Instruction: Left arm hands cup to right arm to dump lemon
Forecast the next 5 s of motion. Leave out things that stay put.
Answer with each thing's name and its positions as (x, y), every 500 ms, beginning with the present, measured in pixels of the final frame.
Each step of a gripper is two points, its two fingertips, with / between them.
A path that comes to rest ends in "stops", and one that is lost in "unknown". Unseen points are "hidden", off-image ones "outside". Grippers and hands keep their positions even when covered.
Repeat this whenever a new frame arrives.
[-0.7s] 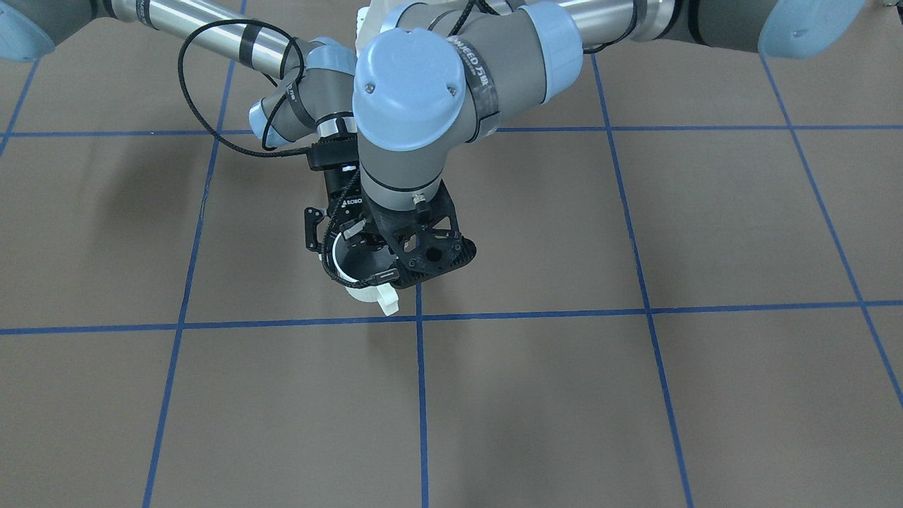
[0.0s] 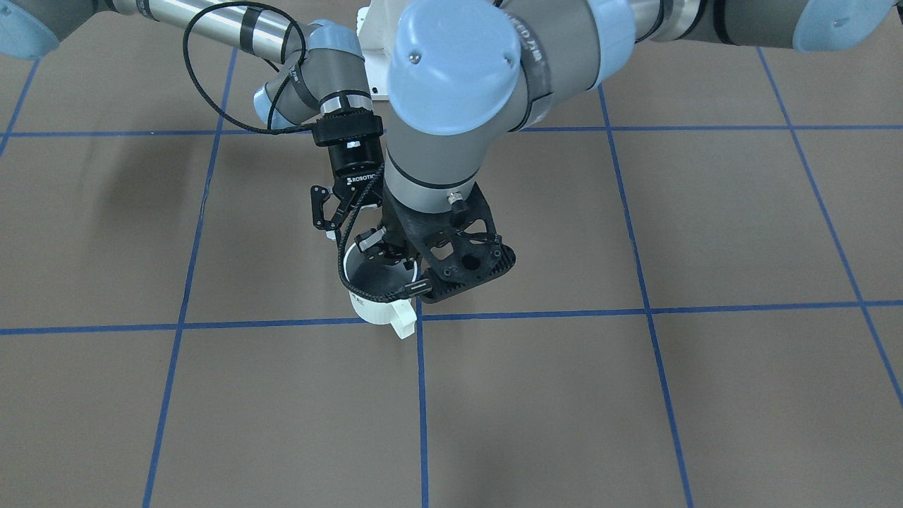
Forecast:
white mug: (381, 289) (491, 282) (602, 275) (700, 267) (726, 252) (753, 236) (758, 227) (758, 220) (745, 220) stops
robot's left gripper: (410, 262)/(408, 263) (500, 271)/(497, 272) (633, 269)/(630, 269) (735, 258)/(732, 258) (781, 238)/(779, 238) (788, 230)/(786, 230) (794, 218)/(792, 218) (784, 213)/(782, 213) (767, 213)/(764, 212) (782, 214)/(748, 210) (855, 220)/(803, 214)
robot's right gripper: (404, 245)/(345, 256) (391, 255)/(332, 269) (322, 298)/(260, 313) (177, 307)/(109, 326) (16, 279)/outside outside outside outside outside outside outside

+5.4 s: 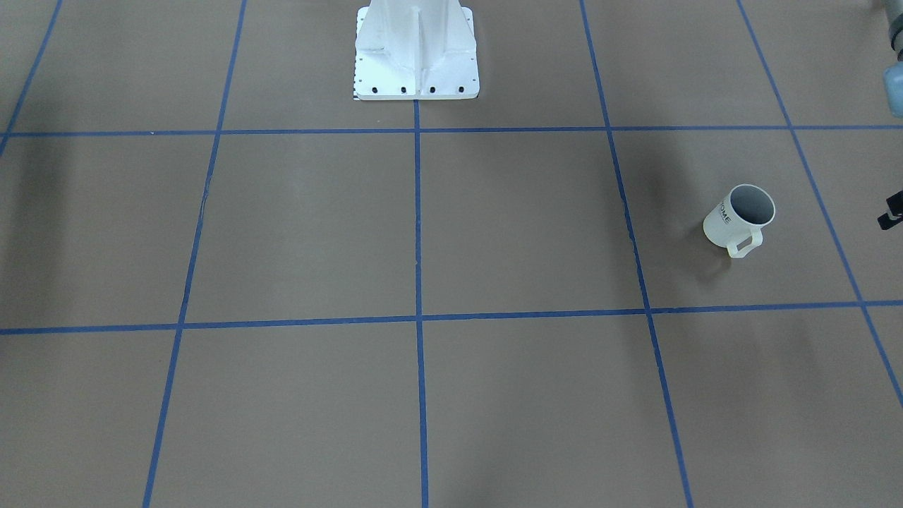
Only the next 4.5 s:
robot's left gripper: outside/(880, 227) outside outside outside outside outside outside outside outside outside

